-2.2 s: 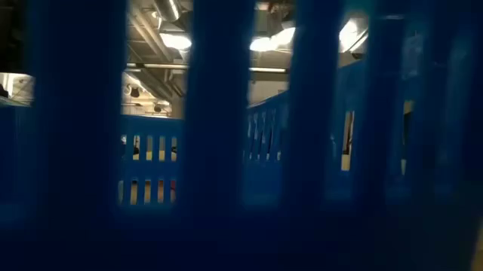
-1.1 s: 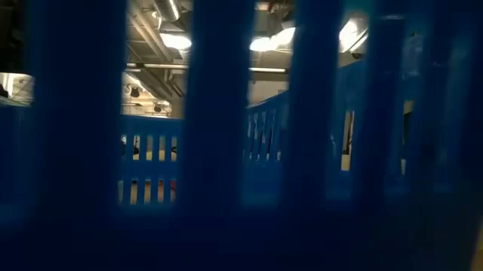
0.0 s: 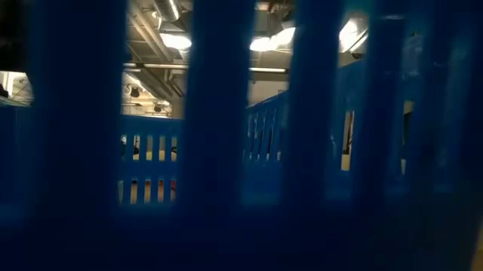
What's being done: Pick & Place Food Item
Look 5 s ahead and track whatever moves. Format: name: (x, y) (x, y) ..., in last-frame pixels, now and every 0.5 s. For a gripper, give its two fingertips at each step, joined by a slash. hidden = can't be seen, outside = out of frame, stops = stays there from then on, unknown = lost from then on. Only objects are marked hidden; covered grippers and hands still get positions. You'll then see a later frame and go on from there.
yellow toy food: hidden hidden hidden hidden hidden hidden hidden hidden hidden (267, 47) (233, 14)
right gripper: outside outside outside outside outside (325, 146)/(358, 146) (325, 152)/(358, 152) (325, 154)/(357, 154) (301, 122)/(337, 122) (245, 56)/(292, 58) (206, 55)/(254, 63)

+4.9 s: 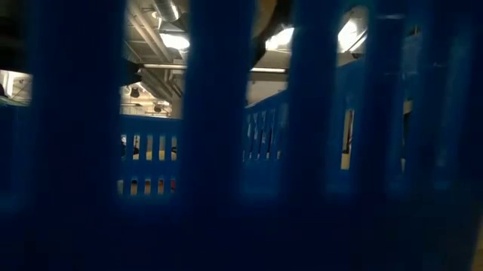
blue plastic basket: (241, 143) (241, 143) (241, 143) (210, 142) (204, 138) stops
yellow toy food: (241, 11) (201, 24) (194, 26) (109, 162) (106, 171) stops
donut with striped pink icing: hidden hidden hidden hidden hidden hidden hidden hidden hidden (145, 54) (147, 65)
left gripper: outside outside outside outside outside outside (106, 143)/(140, 143) (117, 133)/(153, 133) (132, 120)/(170, 120) (98, 60)/(180, 74) (91, 90)/(187, 104)
right gripper: (211, 53)/(253, 64) (186, 62)/(257, 57) (175, 82)/(263, 56) (102, 92)/(195, 107) outside outside outside outside outside outside outside

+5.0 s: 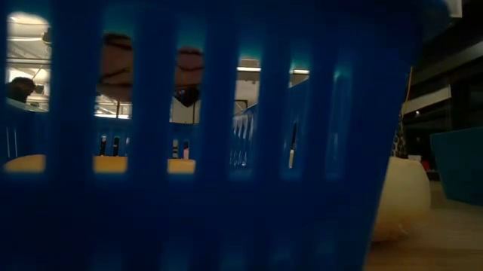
blue plastic basket: (202, 137) (202, 136) (201, 135) (201, 135) (201, 135) (201, 135) (200, 135) (198, 135) (196, 135) (196, 135) (192, 135)
yellow toy food: (106, 173) (108, 175) (109, 176) (109, 176) (109, 176) (109, 176) (109, 176) (110, 176) (117, 176) stops
donut with striped pink icing: (147, 65) (125, 88) (102, 111) (102, 111) (102, 111) (102, 111) (101, 111) (92, 111) (83, 110) stops
brown-topped bread bun: (391, 198) (391, 198) (391, 198) (391, 198) (391, 198) (391, 199) (393, 202) (400, 184) (412, 185) (402, 203) hidden
left gripper: (91, 90)/(187, 104) (83, 88)/(195, 103) (75, 87)/(204, 102) outside outside outside outside outside outside outside outside

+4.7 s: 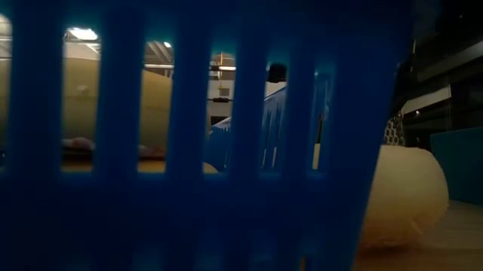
blue plastic basket: (196, 135) (189, 135) (183, 134) stops
brown-topped bread bun: (394, 197) hidden hidden (196, 64) (121, 49) (115, 55) (102, 60) (94, 62) stops
right gripper: (321, 139)/(381, 132) outside outside outside (111, 74)/(235, 99) (92, 81)/(208, 99) (83, 83)/(204, 98) outside outside outside outside

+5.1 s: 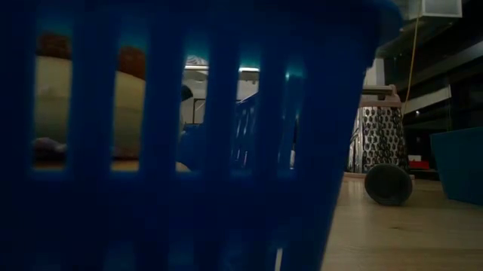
grey and white bottle: hidden hidden hidden (334, 179) (342, 180) (347, 180) stops

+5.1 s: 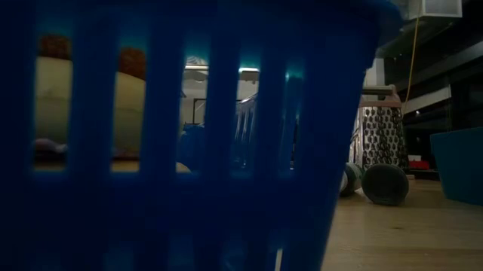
right gripper: outside outside outside outside outside outside (177, 105)/(205, 111) (177, 126)/(207, 128) (185, 128)/(217, 129) (198, 109)/(232, 112) (205, 98)/(241, 102)

